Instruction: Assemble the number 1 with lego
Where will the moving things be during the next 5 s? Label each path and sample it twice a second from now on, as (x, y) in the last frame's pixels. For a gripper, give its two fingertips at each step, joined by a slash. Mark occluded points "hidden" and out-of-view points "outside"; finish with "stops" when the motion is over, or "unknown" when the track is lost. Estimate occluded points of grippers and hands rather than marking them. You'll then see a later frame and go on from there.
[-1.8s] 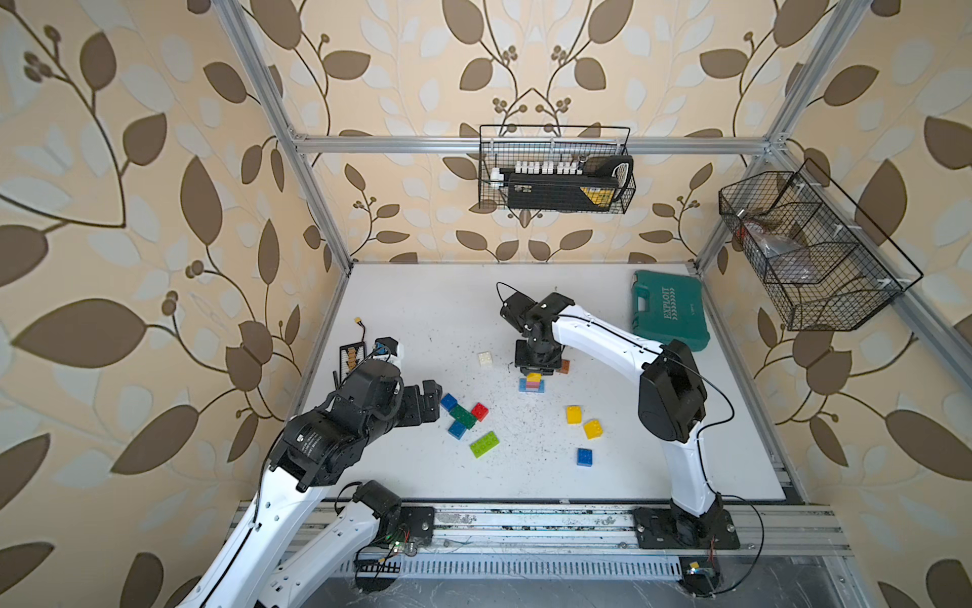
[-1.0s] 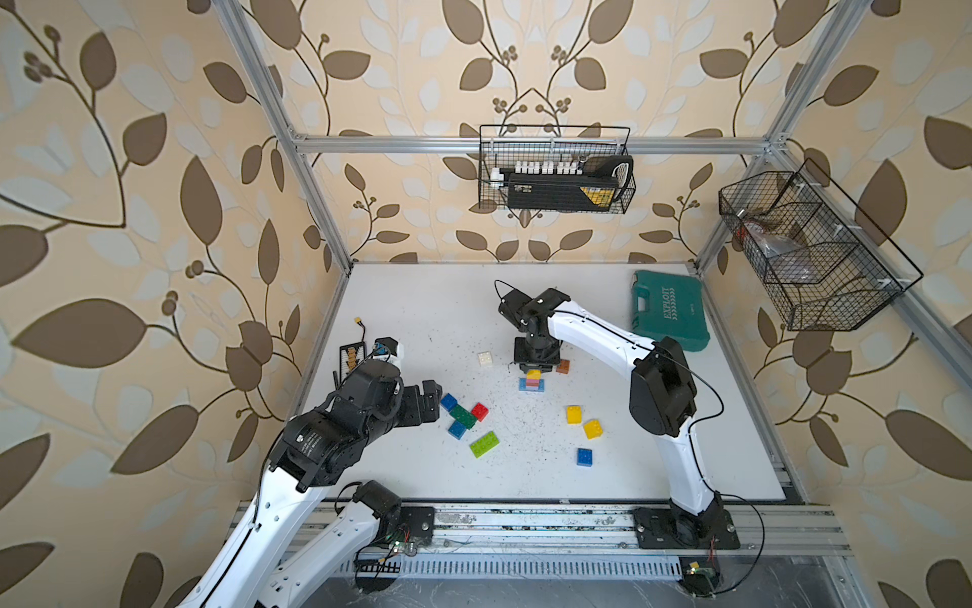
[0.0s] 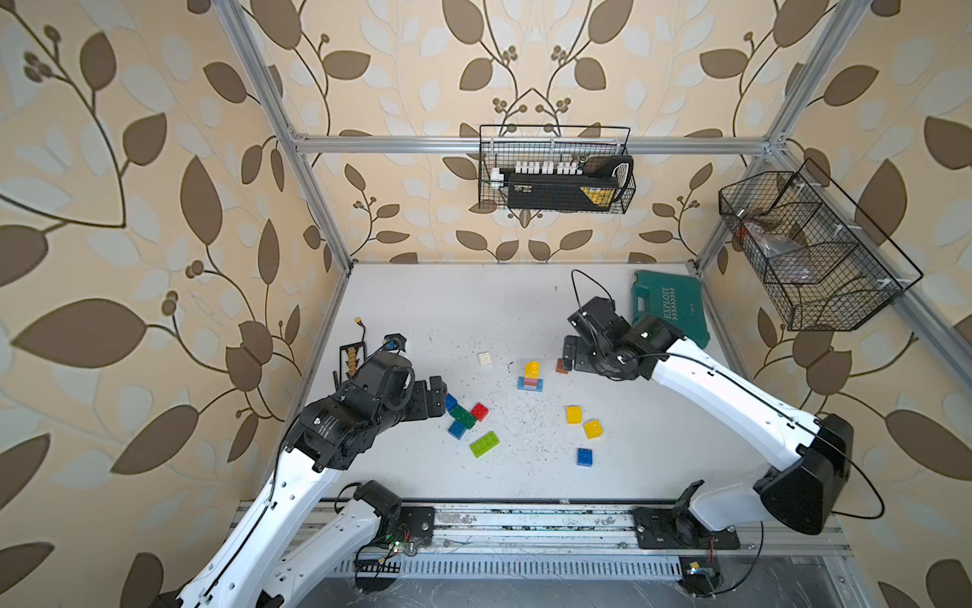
robot's left gripper: (402, 393)/(446, 388) (465, 403)/(506, 402) (508, 377)/(547, 376) (515, 377)/(541, 376) (521, 369)/(533, 369) (522, 369)/(535, 368) (517, 382)/(532, 381) (510, 382)/(540, 381) (499, 392)/(534, 389) (515, 417)/(525, 417) (517, 401)/(523, 401)
robot's right gripper: (567, 357)/(610, 364) (596, 396)/(638, 403) stops

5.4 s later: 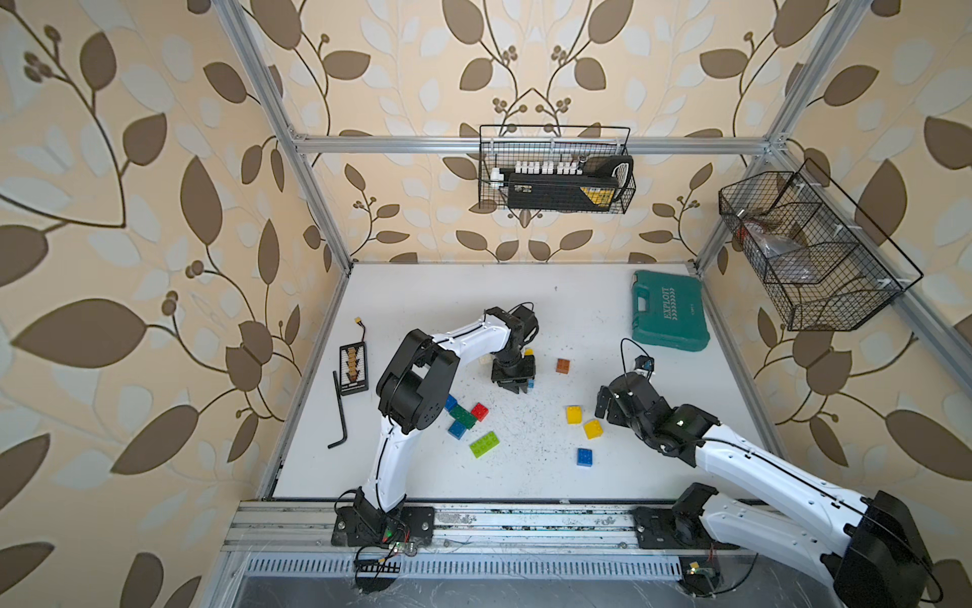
long lime green lego brick: (484, 444) (484, 444) (484, 444) (484, 444) (484, 444) (499, 434) (512, 425) stops
robot's left gripper: (520, 392)/(528, 391) (504, 393)/(524, 389) (464, 435)/(502, 417) (467, 451)/(501, 427) (466, 450)/(496, 424) (480, 443)/(502, 429) (503, 418)/(527, 413) (507, 415)/(532, 417) (505, 407)/(544, 408) (483, 426)/(524, 419) (461, 435)/(496, 423)
robot's right gripper: (600, 396)/(640, 405) (596, 396)/(636, 405) (597, 409)/(630, 423) (587, 416)/(621, 428) (587, 410)/(620, 422) (588, 411)/(622, 423) (591, 411)/(625, 424) (592, 411)/(626, 424) (594, 410)/(629, 422) (586, 441)/(613, 451) (573, 456)/(604, 462)

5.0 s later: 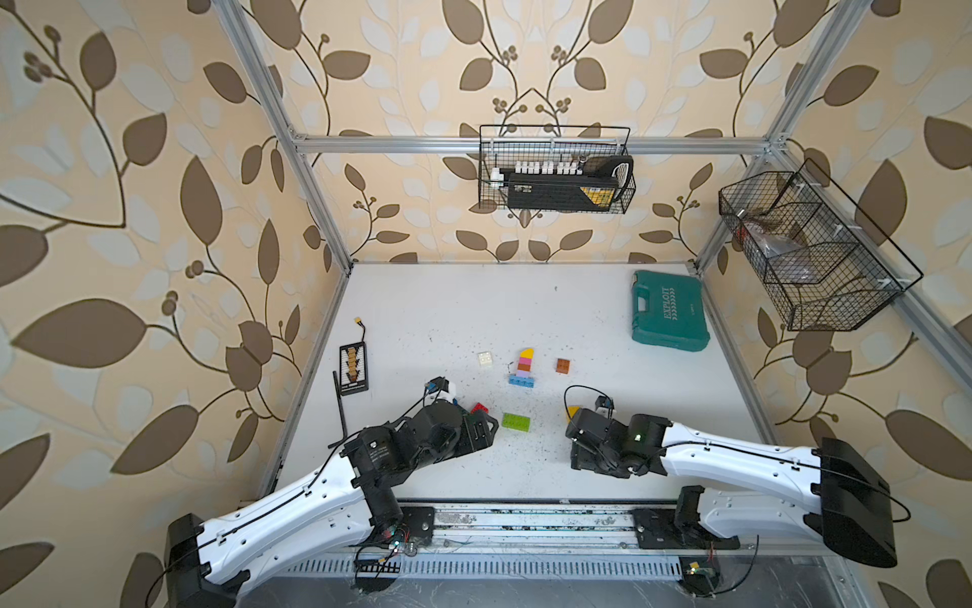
robot's left gripper: (461, 435)/(496, 423) (453, 438)/(486, 423) (452, 437)/(484, 422) (451, 437)/(485, 422) (451, 438)/(485, 422) (449, 437)/(481, 421) (441, 439)/(471, 423) stops
robot's right gripper: (573, 456)/(604, 462) (570, 451)/(593, 455) (569, 448)/(593, 453) (576, 453)/(597, 459) (579, 454)/(590, 457) (538, 431)/(549, 434) (515, 413)/(526, 415) (512, 416)/(523, 418) stops

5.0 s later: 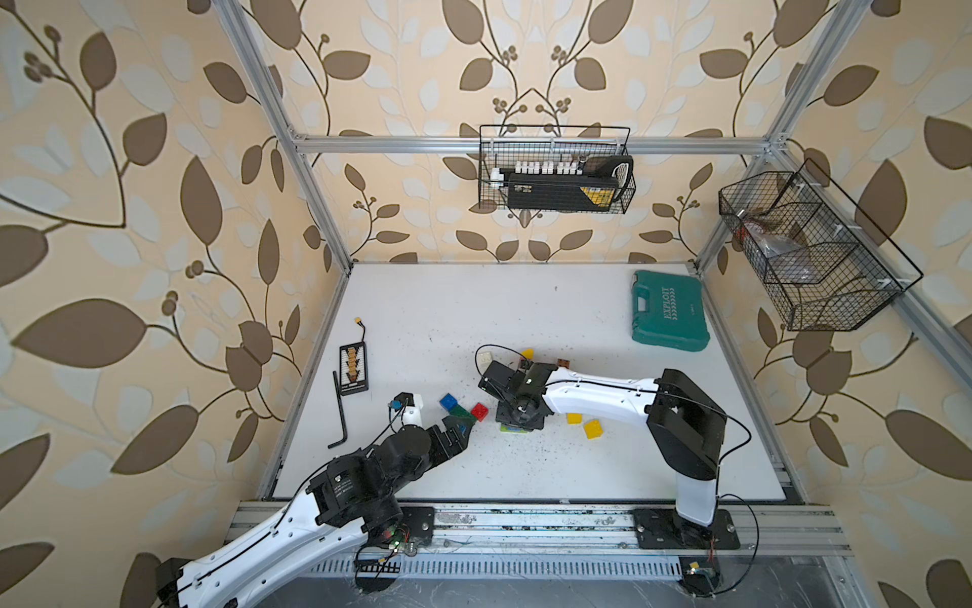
robot's left gripper: (440, 439)/(470, 422) (440, 438)/(469, 421) (440, 439)/(469, 421) (439, 442)/(472, 425) (440, 443)/(474, 425) (436, 437)/(463, 419) (437, 440)/(459, 420) (449, 437)/(468, 420) (452, 439)/(463, 429) (453, 448)/(464, 439) (477, 433)/(490, 427)
robot's right gripper: (509, 419)/(520, 421) (509, 418)/(520, 420) (507, 414)/(518, 416) (517, 417)/(528, 419) (525, 420)/(554, 422) (560, 432)/(588, 436) (555, 417)/(581, 421) (576, 414)/(602, 422) (572, 418)/(600, 426) (577, 415)/(606, 428) (581, 417)/(612, 432)

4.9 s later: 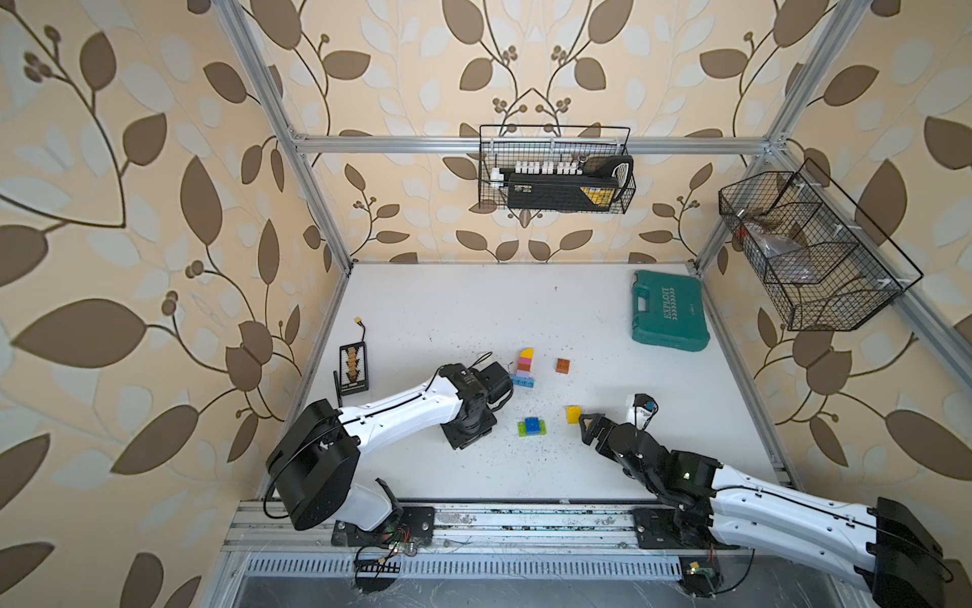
robot's left gripper: (465, 440)/(477, 433) (511, 416)/(524, 413) (523, 418)/(536, 415) (529, 422)/(543, 420) stops

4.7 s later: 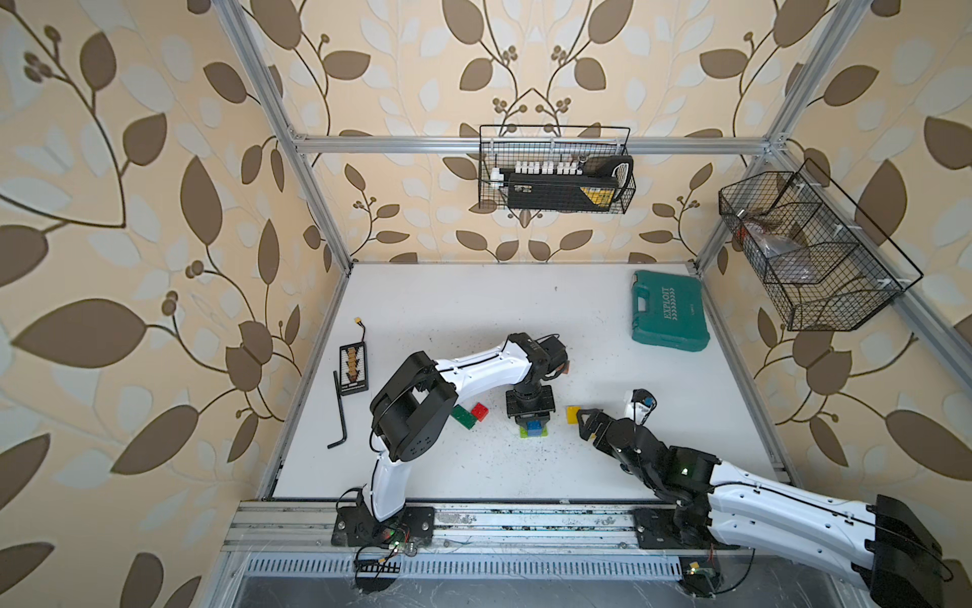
robot's left gripper: (529, 428)/(542, 426) (526, 427)/(542, 425) (514, 417)/(545, 417) (471, 422)/(513, 413) (431, 438)/(468, 418) (411, 449)/(441, 421) stops
robot's right gripper: (580, 413)/(610, 430) (579, 415)/(610, 431) (580, 414)/(611, 430) (593, 387)/(627, 404) (543, 402)/(572, 403) (475, 413)/(496, 401) (470, 416)/(487, 404) (475, 413)/(492, 402) (476, 415)/(491, 406) (487, 404)/(502, 399) (488, 401)/(505, 396)

